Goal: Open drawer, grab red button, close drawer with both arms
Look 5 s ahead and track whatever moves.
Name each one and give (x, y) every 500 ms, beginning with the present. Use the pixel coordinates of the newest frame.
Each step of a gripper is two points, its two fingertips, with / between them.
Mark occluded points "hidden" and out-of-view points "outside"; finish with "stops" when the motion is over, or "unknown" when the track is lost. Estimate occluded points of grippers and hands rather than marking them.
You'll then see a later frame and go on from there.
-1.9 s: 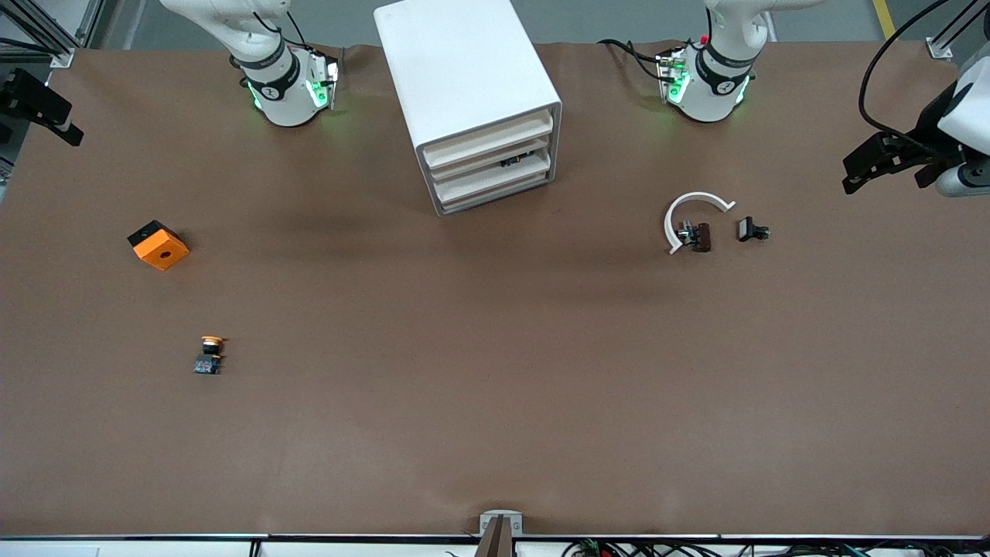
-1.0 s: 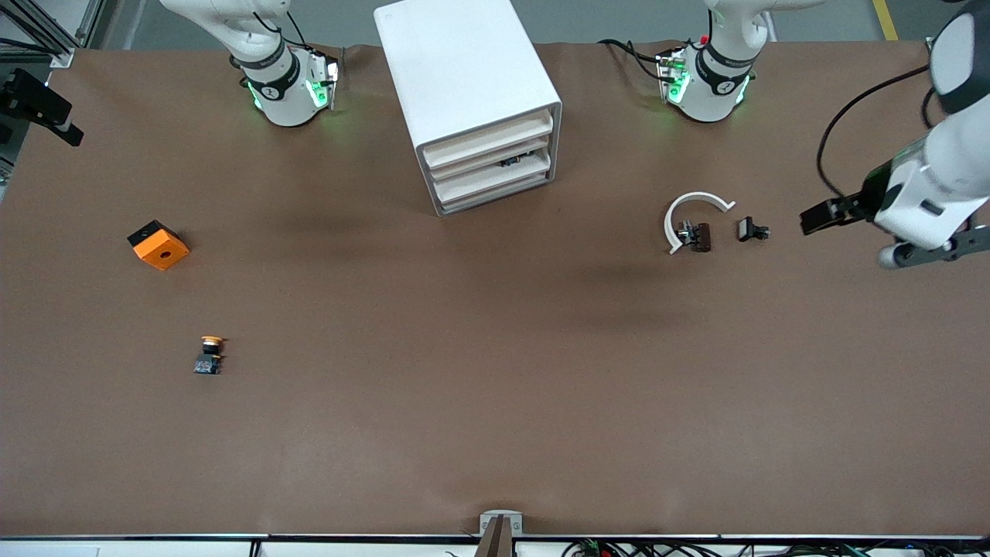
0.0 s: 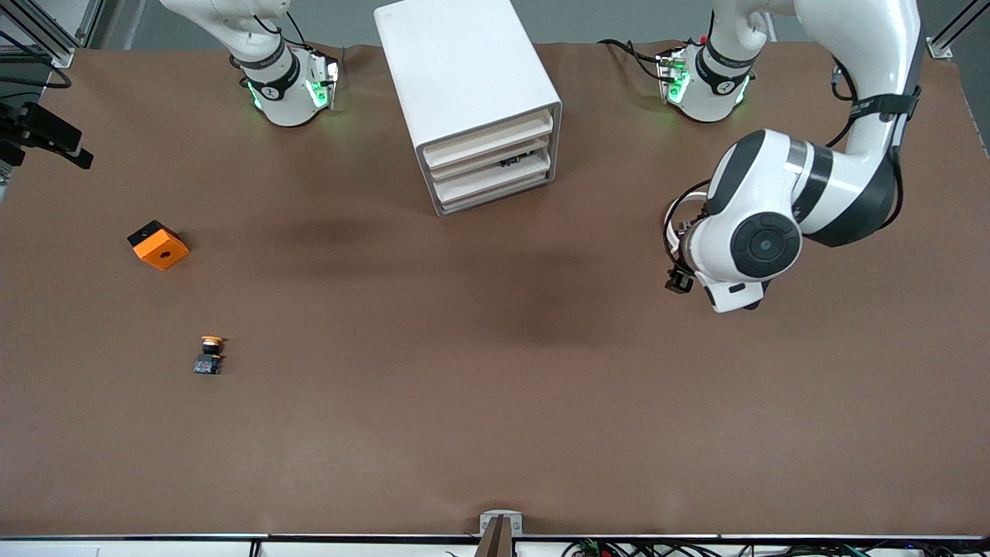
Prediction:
robot's left gripper: (674, 271)/(695, 227) (648, 271)/(660, 226) (609, 261)/(615, 219) (572, 258)/(569, 218) (551, 245)/(548, 206) (529, 234)/(526, 195) (514, 230)/(511, 193) (501, 229)/(497, 194) (486, 213)/(481, 180) (480, 207)/(475, 180) (471, 192)/(467, 171)
robot's right gripper: (25, 160)/(89, 163) (48, 196)/(108, 199) (74, 221)/(130, 224) (70, 221)/(126, 224) (77, 218)/(132, 227) (105, 214)/(159, 228) (123, 209)/(175, 228) (148, 205)/(198, 227) (178, 198)/(227, 224) (191, 194)/(239, 223) (209, 190)/(256, 221)

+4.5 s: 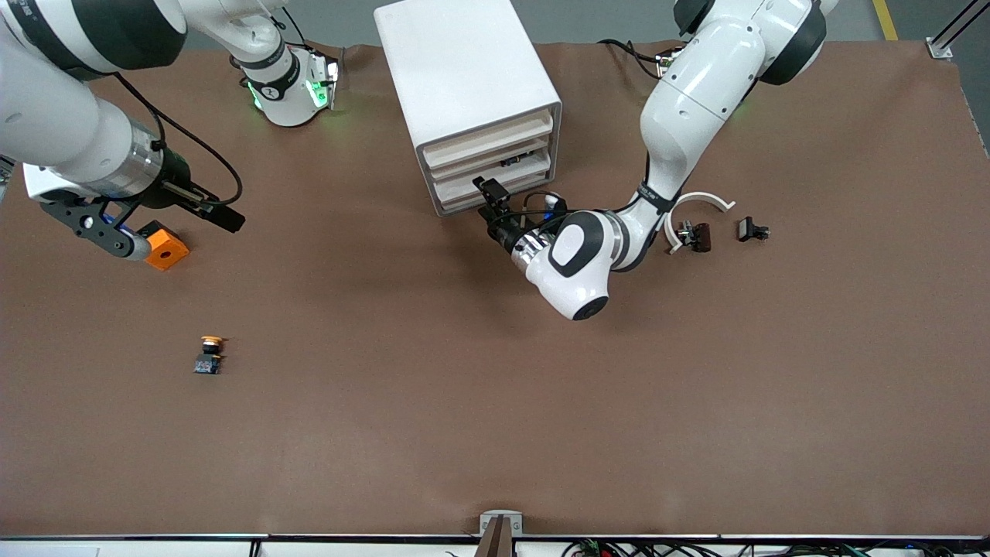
white drawer: (470, 108) (470, 108) (470, 108) (470, 108) (470, 108) (472, 113) (479, 134) (487, 155) (491, 167) (494, 176) (495, 178)
red push button: hidden hidden hidden hidden hidden (517, 142) (521, 155) (529, 175) (533, 188) (535, 197) (535, 200)
robot's left gripper: (480, 207)/(475, 180) (471, 193)/(467, 171) (470, 174)/(467, 158) (470, 170)/(466, 155) (472, 168)/(470, 160) (473, 168)/(472, 164) (483, 192)/(481, 188) (487, 214)/(485, 209) (495, 230)/(494, 225) (491, 239)/(490, 235) (498, 264)/(496, 241)
robot's right gripper: (191, 194)/(239, 223) (210, 190)/(257, 221) (209, 191)/(256, 222) (219, 183)/(265, 216) (220, 183)/(266, 216) (239, 193)/(286, 224) (245, 192)/(291, 223) (286, 193)/(328, 227) (350, 192)/(386, 230) (400, 189)/(431, 228) (427, 184)/(456, 222)

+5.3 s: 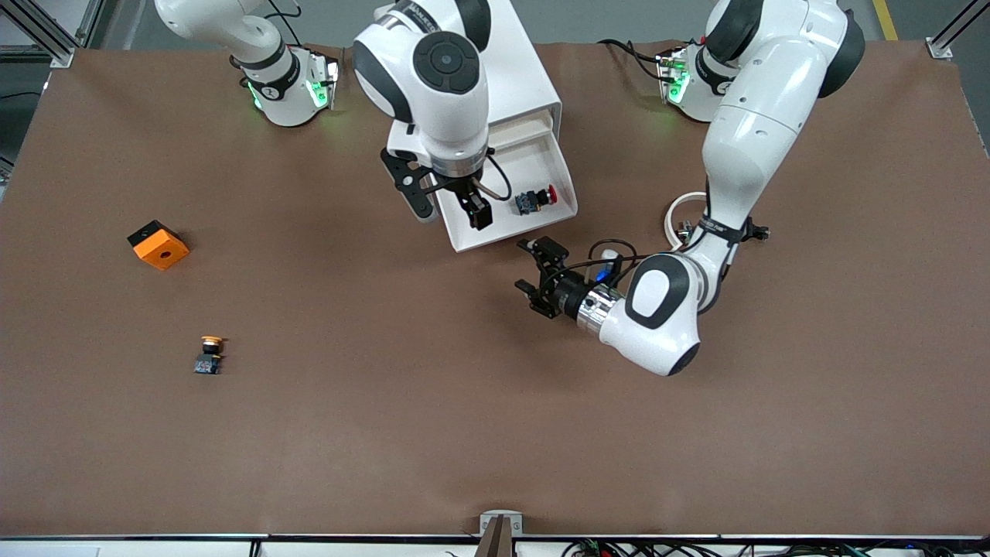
red push button: (535, 200) (535, 200) (535, 200) (535, 200) (535, 200) (535, 200) (513, 205) (480, 212) (447, 219) (363, 240) (312, 267)
robot's left gripper: (516, 280)/(517, 243) (569, 311)/(584, 267) (612, 314)/(638, 270) (674, 316)/(717, 284) (711, 315)/(760, 289) (722, 314)/(773, 293) (743, 311)/(797, 298) (719, 313)/(771, 301) (689, 312)/(739, 304) (636, 303)/(684, 297) (588, 292)/(632, 281)
robot's right gripper: (447, 183)/(474, 222) (487, 189)/(509, 229) (501, 189)/(521, 228) (511, 186)/(529, 224) (515, 184)/(533, 222) (521, 192)/(532, 216) (526, 199)/(534, 216) (512, 204)/(526, 218) (447, 220)/(468, 229) (343, 251)/(365, 254) (298, 280)/(319, 281)

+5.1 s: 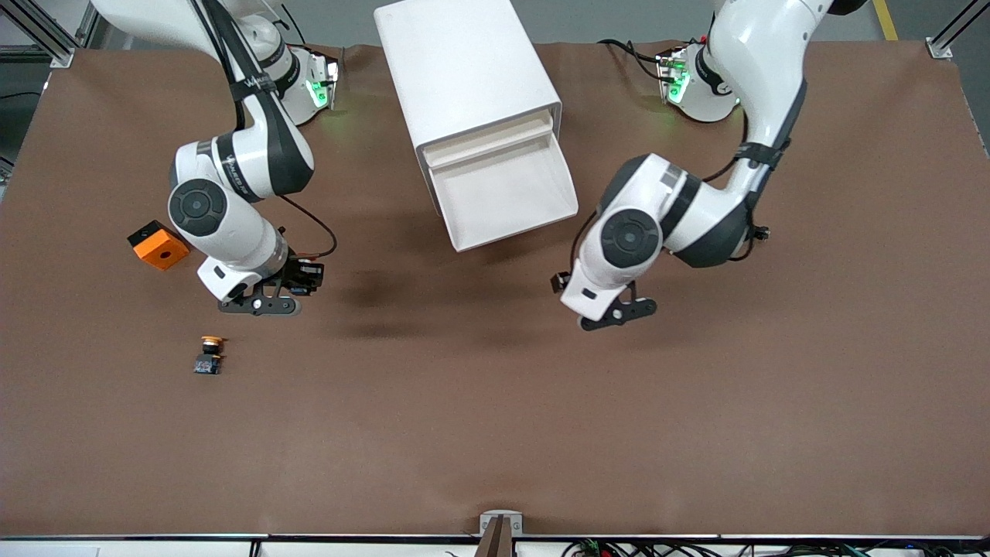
white drawer: (495, 178) (495, 178) (492, 169) (480, 136) (470, 108) stops
red push button: (305, 274) (273, 290) (249, 309) (254, 329) (262, 344) stops
robot's left gripper: (568, 286)/(612, 274) (531, 260)/(572, 247) (507, 234)/(547, 222) (487, 202)/(527, 193) (483, 172)/(522, 164) (484, 177)/(523, 168) (530, 257)/(573, 242) (595, 306)/(640, 290) (665, 329)/(713, 318) (726, 318)/(780, 311) (780, 289)/(842, 286)
robot's right gripper: (293, 286)/(313, 286) (261, 303)/(280, 303) (237, 321)/(256, 320) (241, 342)/(260, 341) (251, 354)/(269, 354) (250, 359)/(268, 360) (249, 359)/(270, 361) (237, 359)/(278, 362) (216, 345)/(260, 349) (165, 301)/(217, 303) (137, 269)/(194, 272)

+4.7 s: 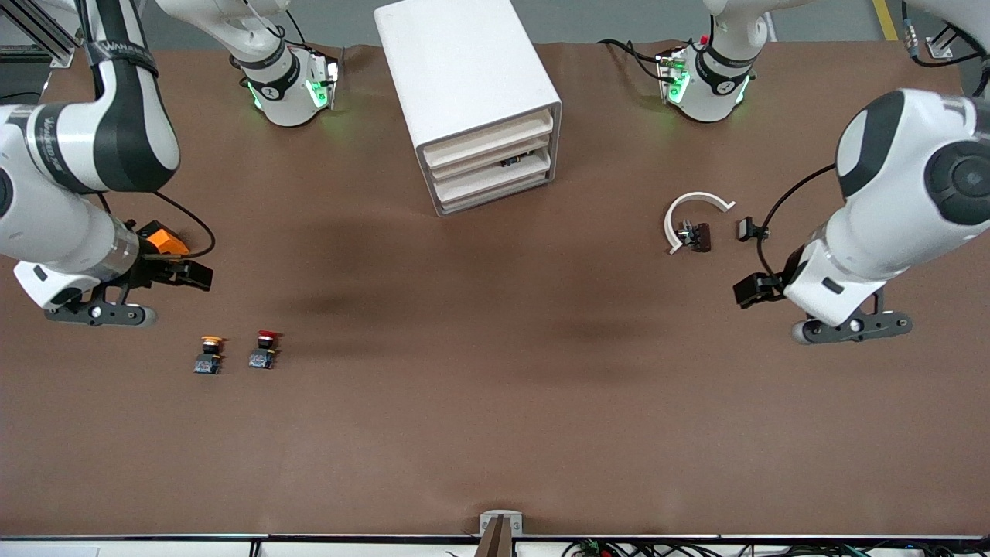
robot's left gripper: (744, 303)/(802, 297) (796, 289)/(859, 285) (826, 263)/(893, 258) (839, 231)/(906, 226) (822, 189)/(887, 184) (824, 186)/(890, 182) (833, 203)/(898, 198) (833, 203)/(899, 200) (834, 205)/(900, 202) (839, 207)/(905, 204) (842, 205)/(909, 202)
robot's right gripper: (151, 282)/(205, 285) (127, 265)/(185, 269) (110, 240)/(170, 245) (78, 202)/(136, 209) (59, 164)/(121, 169) (49, 154)/(110, 160) (30, 164)/(97, 165) (27, 160)/(94, 160) (26, 157)/(92, 159) stops

